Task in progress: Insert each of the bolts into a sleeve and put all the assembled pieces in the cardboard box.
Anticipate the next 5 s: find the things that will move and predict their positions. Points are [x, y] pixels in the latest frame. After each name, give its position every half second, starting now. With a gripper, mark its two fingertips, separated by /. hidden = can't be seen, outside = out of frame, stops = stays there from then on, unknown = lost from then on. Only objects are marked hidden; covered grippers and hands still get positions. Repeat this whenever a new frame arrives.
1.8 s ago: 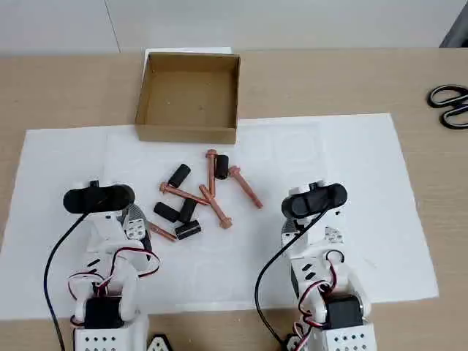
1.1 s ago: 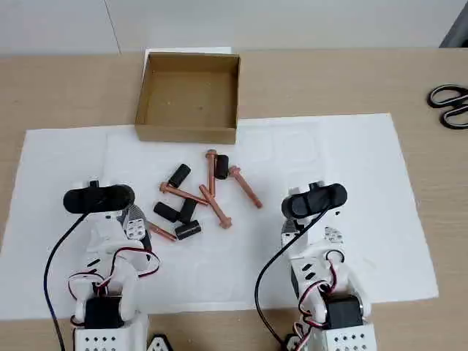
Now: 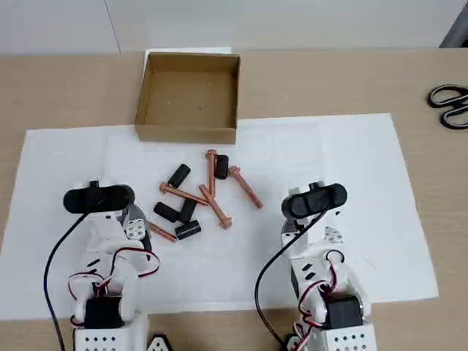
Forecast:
left gripper: [119, 203]/[126, 202] [121, 202]/[128, 201] [128, 192]/[134, 191] [107, 179]/[114, 178] [105, 193]/[111, 191] [99, 200]/[105, 197] [100, 206]/[106, 202] stops
right gripper: [298, 206]/[304, 205] [296, 206]/[303, 205] [289, 217]/[296, 215] [289, 211]/[295, 209] [268, 193]/[277, 191] [228, 175]/[243, 172] [202, 163]/[222, 161] [202, 155]/[225, 154] [211, 159]/[236, 158] [212, 165]/[236, 164] [219, 163]/[239, 160]

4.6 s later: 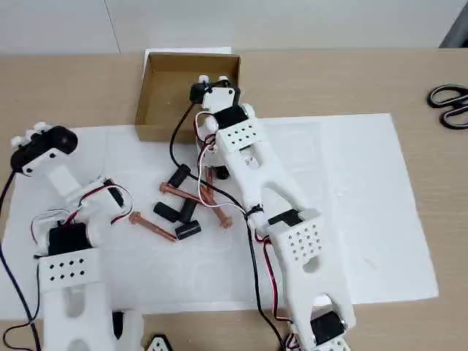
black sleeve: [222, 167] [231, 164] [231, 164] [222, 168] [209, 177] [210, 179] hidden hidden [272, 175] [279, 184] [296, 178]
copper bolt: [209, 173] [209, 173] [209, 173] [205, 173] [199, 175] stops
left gripper: [103, 206]/[110, 203] [103, 206]/[110, 203] [103, 206]/[110, 203] [103, 207]/[110, 203] [104, 208]/[110, 205] [108, 209]/[115, 206] [119, 212]/[126, 209] [125, 214]/[132, 211] [129, 215]/[136, 213] [128, 214]/[137, 210] [113, 217]/[126, 210]
right gripper: [212, 167]/[236, 165] [221, 162]/[240, 159] [223, 162]/[237, 159] [214, 166]/[228, 162] [201, 174]/[214, 169] [206, 174]/[220, 168] [219, 169]/[233, 164] [238, 170]/[254, 165] [261, 175]/[279, 170] [268, 182]/[286, 176] [286, 173]/[305, 169]

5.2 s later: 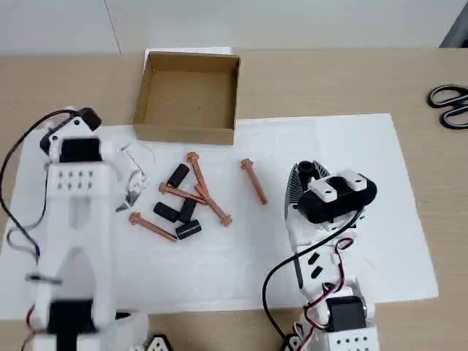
black sleeve: [306, 171] [303, 176] [303, 177] [303, 177] [303, 177] [303, 177] [303, 177] [303, 177] [300, 177] [282, 181] [270, 177]
copper bolt: [153, 227] [153, 227] [153, 227] [153, 227] [153, 227] [153, 227] [152, 227] [149, 224] [148, 212] [152, 178] [134, 181]
left gripper: [102, 219]/[118, 211] [126, 223]/[145, 217] [142, 232]/[166, 220] [141, 235]/[165, 219] [136, 235]/[160, 218] [140, 234]/[157, 220] [145, 232]/[155, 223] [145, 228]/[152, 221] [143, 215]/[150, 209] [145, 177]/[152, 171] [127, 179]/[136, 172]
right gripper: [296, 165]/[315, 162] [294, 170]/[311, 166] [293, 170]/[311, 167] [293, 170]/[311, 167] [293, 170]/[311, 167] [293, 170]/[311, 167] [293, 170]/[311, 167] [293, 170]/[311, 167] [291, 171]/[308, 167] [270, 176]/[289, 171] [259, 171]/[278, 164]

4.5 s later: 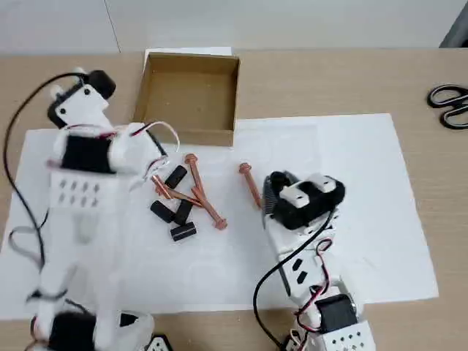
black sleeve: [279, 181] [269, 176] [268, 169] [253, 173] [236, 178] stops
copper bolt: [152, 176] [132, 181] [117, 152] [145, 149] [179, 152] [202, 155] [215, 150] [211, 157] [221, 161] [225, 161] [226, 164]
left gripper: [145, 175]/[152, 170] [126, 179]/[135, 172] [110, 151]/[123, 143] [138, 148]/[154, 141] [171, 151]/[191, 146] [194, 152]/[214, 149] [208, 148]/[226, 147] [203, 152]/[222, 151] [213, 156]/[233, 156] [217, 156]/[237, 156] [218, 158]/[238, 159]
right gripper: [267, 177]/[286, 172] [259, 170]/[277, 164] [258, 163]/[275, 155] [241, 169]/[259, 158] [223, 176]/[241, 163] stops

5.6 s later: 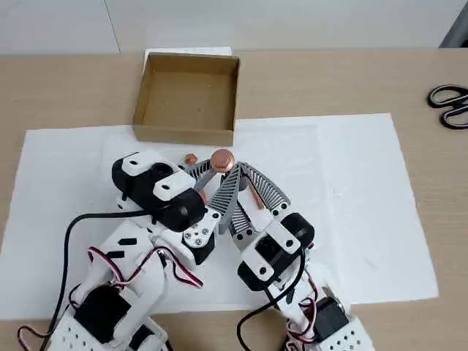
black sleeve: [237, 178] [237, 178] [237, 178] [237, 178] [237, 178] [236, 183] [251, 184] [285, 170] [293, 138] [248, 77] [217, 60]
copper bolt: [228, 168] [232, 172] [235, 176] [236, 178] [236, 180] [235, 183] [250, 182] [285, 164] [293, 133] [247, 73] [216, 57]
left gripper: [219, 161]/[239, 163] [222, 167]/[247, 175] [225, 172]/[255, 187] [218, 167]/[249, 184] [212, 158]/[244, 176] [183, 141]/[200, 149] [132, 141]/[138, 141] [79, 146]/[85, 146] [42, 161]/[48, 160] [43, 164]/[48, 163] [43, 165]/[48, 164]
right gripper: [224, 176]/[241, 163] [224, 176]/[241, 163] [224, 176]/[241, 163] [223, 176]/[241, 163] [222, 176]/[240, 163] [222, 180]/[239, 167] [236, 178]/[254, 166] [274, 159]/[294, 152] [281, 130]/[300, 127] [235, 72]/[254, 68] [206, 57]/[224, 53]

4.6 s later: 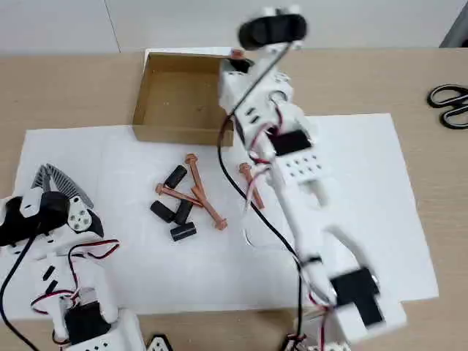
black sleeve: [238, 65] [211, 59] [206, 76] hidden hidden hidden hidden hidden hidden [226, 109] [226, 109]
copper bolt: [238, 61] [211, 56] [206, 74] hidden hidden hidden hidden [227, 104] stops
left gripper: [43, 165]/[48, 164] [43, 165]/[48, 164] [43, 165]/[48, 164] [43, 165]/[48, 164] [43, 165]/[48, 164] [43, 165]/[48, 164] [43, 165]/[48, 164] [43, 165]/[48, 164] [50, 173]/[56, 172] [56, 181]/[61, 179] [45, 186]/[51, 184]
right gripper: [225, 60]/[244, 56] [201, 56]/[219, 53] [197, 75]/[214, 72] [197, 80]/[220, 75] [197, 84]/[226, 78] [189, 99]/[216, 92] [178, 117]/[203, 110] [167, 135]/[190, 127] [161, 174]/[183, 163] [156, 210]/[176, 197] [153, 222]/[173, 207]

